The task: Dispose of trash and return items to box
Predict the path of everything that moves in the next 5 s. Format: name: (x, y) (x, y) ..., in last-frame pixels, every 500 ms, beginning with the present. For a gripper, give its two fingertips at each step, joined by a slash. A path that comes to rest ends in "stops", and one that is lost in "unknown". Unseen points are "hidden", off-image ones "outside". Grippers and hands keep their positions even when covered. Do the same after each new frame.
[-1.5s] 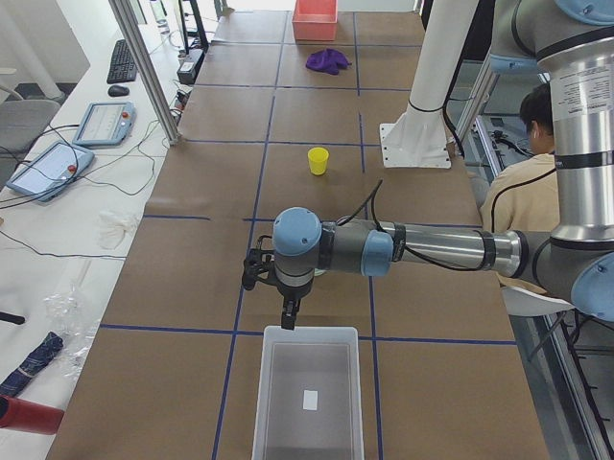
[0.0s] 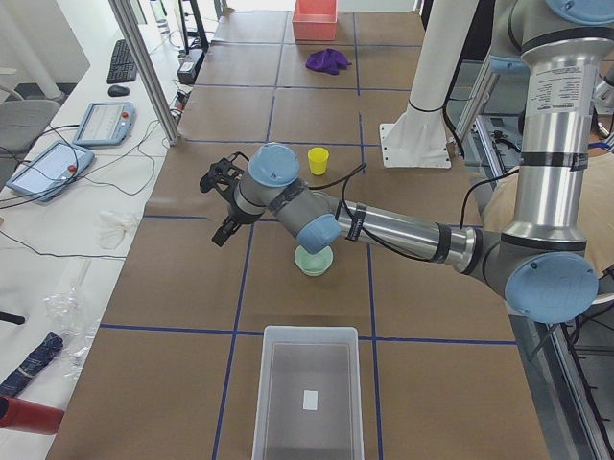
yellow cup: (318, 161) (318, 161) (318, 161) (318, 161) (318, 161) (318, 161) (318, 161) (308, 161) (295, 162) (282, 163) (269, 208)
left gripper: (217, 244)/(220, 241) (253, 202)/(257, 199) (290, 160)/(294, 158) (302, 158)/(307, 156) (308, 164)/(314, 162) (311, 166)/(316, 164) (314, 168)/(319, 165) (305, 168)/(309, 165) (291, 168)/(294, 164) (277, 167)/(280, 163) (260, 210)/(257, 204)

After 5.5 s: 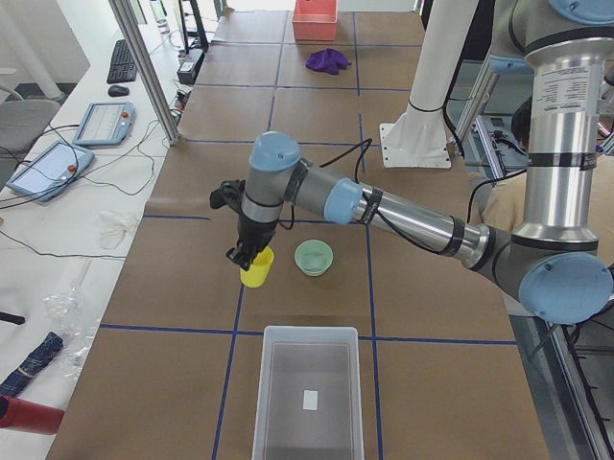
yellow cup: (256, 267) (275, 298) (294, 329) (308, 350) (318, 363) stops
left gripper: (244, 268)/(233, 259) (262, 306)/(257, 298) (280, 343)/(280, 337) (288, 362)/(288, 356) (285, 364)/(283, 358) (265, 341)/(263, 335) (244, 315)/(242, 309) (232, 300)/(231, 294) (234, 298)/(232, 292) (246, 287)/(244, 282) (257, 276)/(257, 271)
right gripper: outside outside outside outside (306, 4)/(309, 4) (311, 21)/(315, 20) (316, 39)/(322, 39) (321, 51)/(326, 50) (324, 52)/(329, 51) (321, 33)/(326, 33) (318, 14)/(323, 14)

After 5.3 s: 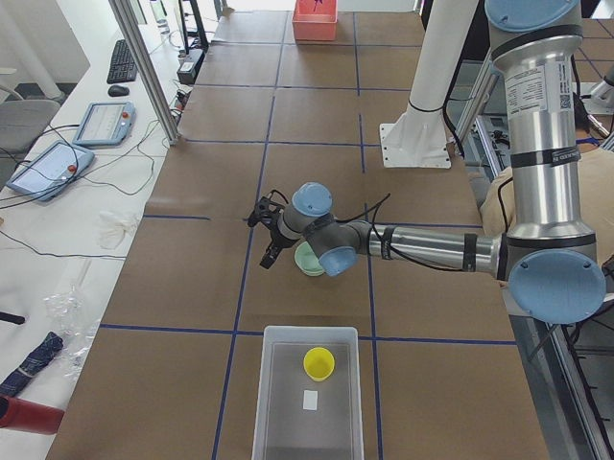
pale green bowl: (314, 258) (314, 258) (314, 258) (314, 258) (312, 257) (311, 257) (301, 309) (311, 378) (312, 411) (308, 423) (304, 434)
left gripper: (265, 268)/(265, 264) (279, 274)/(279, 270) (294, 280)/(292, 276) (308, 286)/(306, 282) (304, 285)/(303, 280) (300, 284)/(299, 279) (282, 335)/(280, 329) (292, 411)/(288, 404) (285, 423)/(283, 417) (269, 397)/(268, 391) (252, 370)/(254, 365)

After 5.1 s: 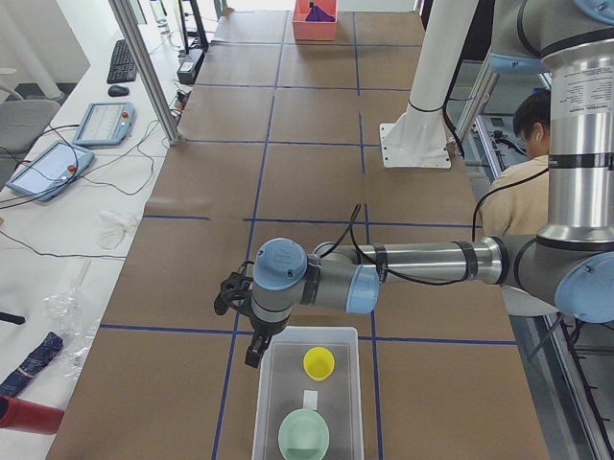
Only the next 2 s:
left gripper: (250, 367)/(252, 362) (273, 352)/(275, 347) (273, 349)/(275, 344) (271, 346)/(273, 342) (269, 344)/(272, 340)

